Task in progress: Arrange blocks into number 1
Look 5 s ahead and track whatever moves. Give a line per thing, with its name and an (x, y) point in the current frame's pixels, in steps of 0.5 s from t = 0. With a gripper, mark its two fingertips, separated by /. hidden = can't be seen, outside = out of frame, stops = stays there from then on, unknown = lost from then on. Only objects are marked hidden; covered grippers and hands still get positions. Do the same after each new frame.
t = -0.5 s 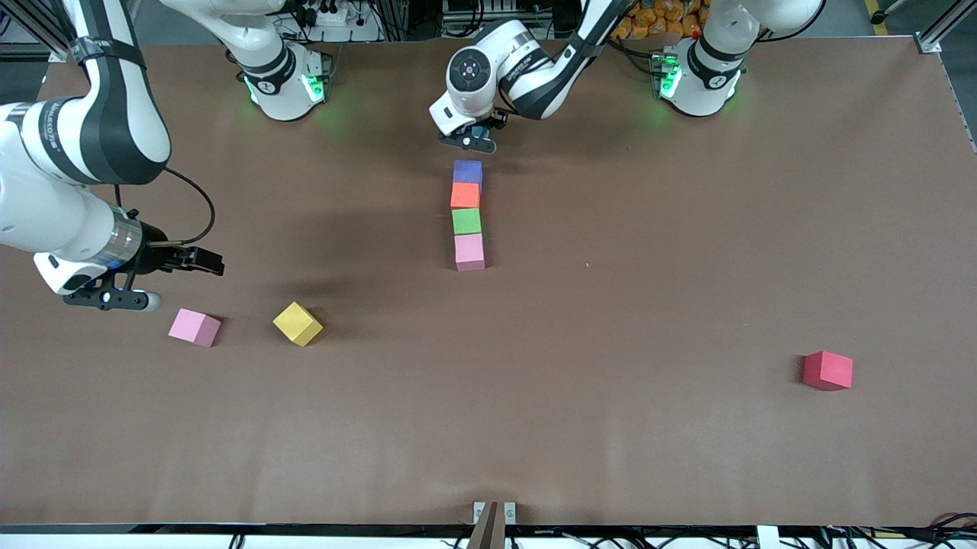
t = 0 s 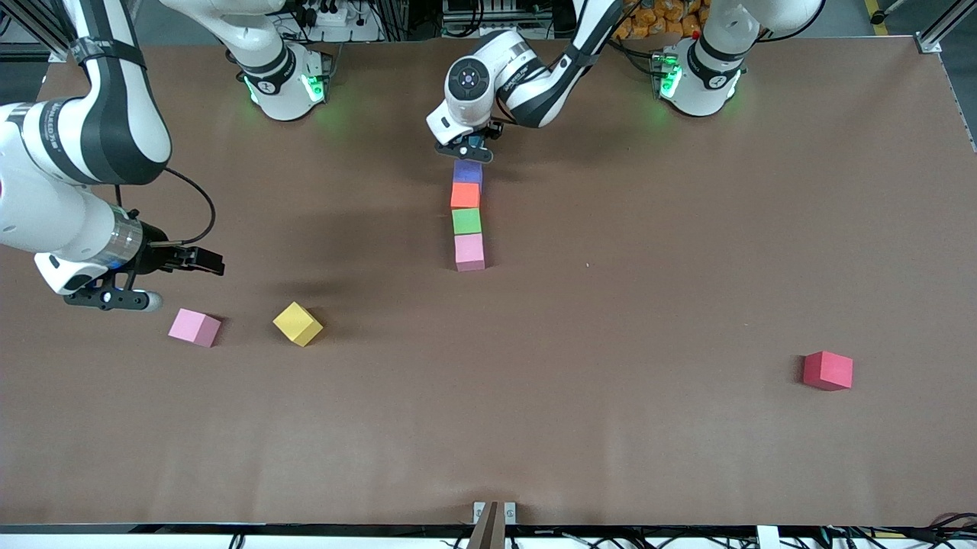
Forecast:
robot's left gripper: (460, 131)/(481, 135) (460, 136)/(481, 140) (461, 139)/(483, 143) (454, 141)/(490, 147) (451, 142)/(488, 149) (475, 142)/(511, 157) (505, 162)/(546, 177) (560, 199)/(610, 203) (655, 224)/(710, 213) (739, 227)/(799, 216) (812, 216)/(872, 203)
robot's right gripper: (173, 267)/(220, 270) (174, 267)/(221, 270) (175, 267)/(222, 270) (179, 267)/(226, 269) (179, 267)/(226, 269) (174, 266)/(224, 267) (140, 247)/(196, 245) (90, 218)/(155, 217) (90, 194)/(156, 194) stops

